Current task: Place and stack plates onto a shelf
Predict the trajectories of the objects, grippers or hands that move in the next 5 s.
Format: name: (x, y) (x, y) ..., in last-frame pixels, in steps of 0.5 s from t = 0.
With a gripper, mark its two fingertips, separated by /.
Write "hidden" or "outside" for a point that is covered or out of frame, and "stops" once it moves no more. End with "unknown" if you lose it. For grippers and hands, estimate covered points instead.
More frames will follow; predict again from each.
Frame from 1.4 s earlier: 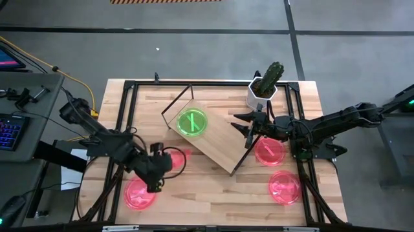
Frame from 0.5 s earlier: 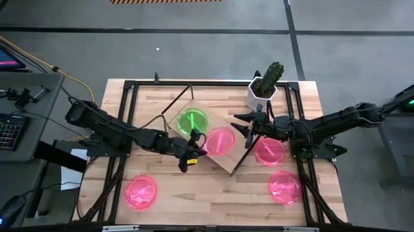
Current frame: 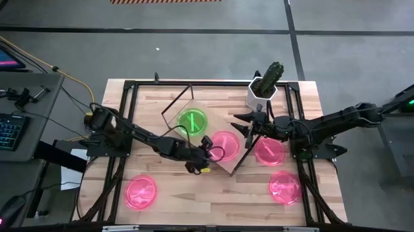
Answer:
robot's left gripper: (211, 155)/(211, 155) (211, 153)/(211, 153) (212, 152)/(210, 154) (199, 135)/(197, 141) (175, 126)/(175, 133) (169, 126)/(169, 133) (169, 132)/(168, 139) (171, 127)/(170, 134) stops
robot's right gripper: (231, 123)/(234, 117) (231, 123)/(234, 117) (231, 123)/(234, 117) (231, 124)/(234, 117) (231, 124)/(234, 117) (231, 123)/(234, 117) (231, 124)/(234, 117) (231, 124)/(234, 117) (242, 100)/(248, 96) (274, 101)/(281, 99) (274, 155)/(280, 152)

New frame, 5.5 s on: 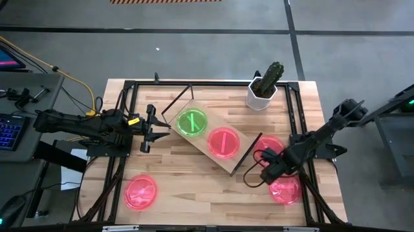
pink plastic plate: (269, 151) (269, 151) (269, 151) (270, 150) (273, 150) (274, 150) (274, 150) (274, 150) (275, 150) (275, 151) (265, 161)
robot's right gripper: (269, 171)/(273, 167) (264, 168)/(268, 164) (265, 167)/(268, 163) (266, 166)/(269, 161) (268, 163)/(268, 163) (270, 160)/(270, 160) (267, 163)/(267, 163) (265, 164)/(270, 160) (267, 161)/(271, 158) (269, 159)/(269, 159) (263, 170)/(263, 170)

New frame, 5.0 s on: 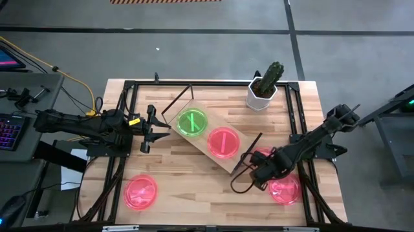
pink plastic plate: (265, 162) (261, 161) (261, 160) (261, 160) (262, 160) (263, 160) (261, 167) (258, 180) (255, 192) (244, 185) (236, 156)
robot's right gripper: (263, 172)/(263, 172) (263, 164)/(263, 164) (277, 170)/(277, 170) (272, 161)/(273, 161) (274, 155)/(281, 154) (271, 157)/(278, 157) (274, 160)/(274, 160) (273, 167)/(273, 167) (269, 181)/(269, 181) (256, 172)/(256, 172) (247, 126)/(247, 126)

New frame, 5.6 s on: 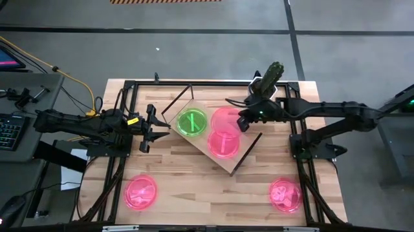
pink plastic plate: (227, 122) (225, 134) (224, 141) (222, 144) stops
robot's right gripper: (239, 113)/(239, 113) (233, 124)/(233, 124) (232, 126)/(232, 126) (229, 129)/(229, 129) (229, 129)/(229, 129) (228, 130)/(228, 130) (227, 131)/(229, 128) (225, 131)/(227, 127) (222, 137)/(222, 136) (225, 136)/(225, 136) (229, 133)/(229, 133)

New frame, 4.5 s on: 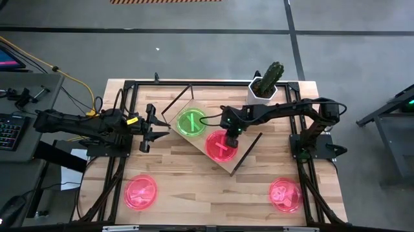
robot's left gripper: (171, 126)/(170, 132) (171, 126)/(170, 132) (171, 127)/(171, 133) (171, 126)/(170, 133) (171, 126)/(170, 133) (171, 126)/(170, 133) (171, 126)/(170, 133) (175, 128)/(174, 134) (181, 147)/(178, 153) (156, 179)/(154, 183) (157, 172)/(155, 176)
robot's right gripper: (226, 136)/(226, 136) (229, 133)/(229, 133) (235, 128)/(235, 128) (240, 120)/(240, 120) stops

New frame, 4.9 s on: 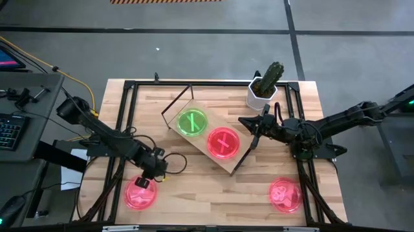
pink plastic plate: (140, 192) (140, 192) (140, 192) (141, 191) (144, 191) (175, 171) (194, 158) (206, 150) (217, 142) (222, 140) (223, 142)
robot's left gripper: (158, 171)/(155, 176) (156, 175)/(153, 180) (154, 175)/(151, 180) (152, 178)/(149, 182) (152, 177)/(152, 177) (167, 167)/(167, 167) (197, 126)/(197, 126) (211, 121)/(211, 121) (214, 125)/(214, 125) (214, 125)/(214, 127) (212, 119)/(212, 126)

